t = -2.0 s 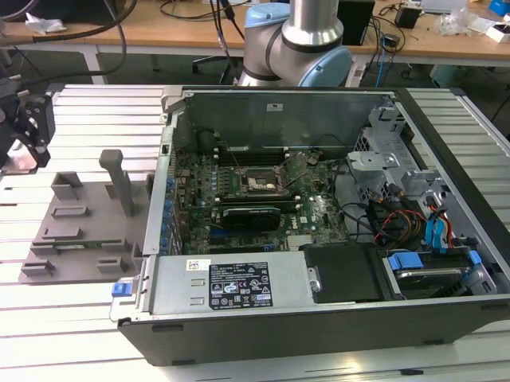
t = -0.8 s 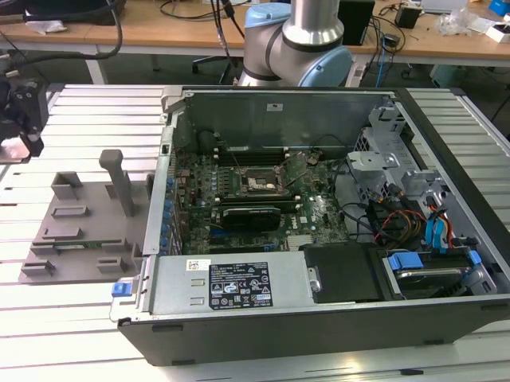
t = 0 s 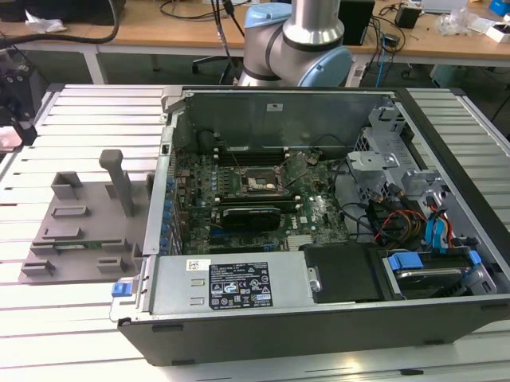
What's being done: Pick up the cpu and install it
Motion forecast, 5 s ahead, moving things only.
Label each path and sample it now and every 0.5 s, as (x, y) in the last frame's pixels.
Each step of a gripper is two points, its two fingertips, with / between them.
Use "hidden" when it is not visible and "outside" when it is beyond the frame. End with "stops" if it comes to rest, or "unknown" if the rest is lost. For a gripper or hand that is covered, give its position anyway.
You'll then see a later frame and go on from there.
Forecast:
square silver CPU: (4, 139) (1, 135) (7, 135) (19, 135) (40, 135) (66, 135) (85, 135) (108, 135) (123, 134) (140, 134) (159, 134)
gripper: (36, 147)/outside (33, 141)/outside (33, 141)/outside (49, 141)/(12, 142) (70, 141)/(33, 142) (88, 140)/(52, 142) (114, 140)/(79, 141) (131, 140)/(96, 141) (150, 140)/(116, 141) (168, 140)/(134, 141) (179, 140)/(145, 141)

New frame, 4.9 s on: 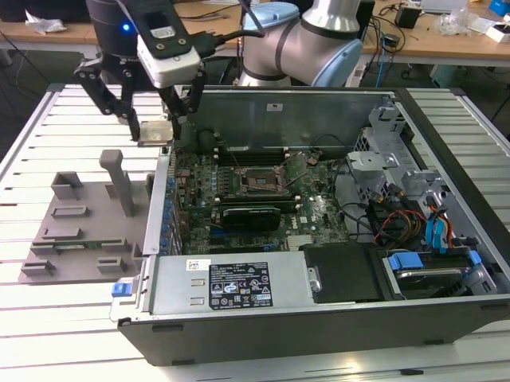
square silver CPU: (155, 134) (172, 134) (188, 135) (203, 137) (214, 139) (224, 141) (235, 143) (245, 143) (254, 143) (260, 144) (266, 146)
gripper: (177, 140)/(143, 141) (191, 140)/(158, 141) (205, 140)/(172, 141) (218, 142)/(187, 143) (231, 145)/(201, 145) (241, 147)/(212, 147) (250, 148)/(221, 148) (258, 148)/(230, 148) (266, 147)/(239, 147) (272, 147)/(247, 147) (279, 148)/(254, 148)

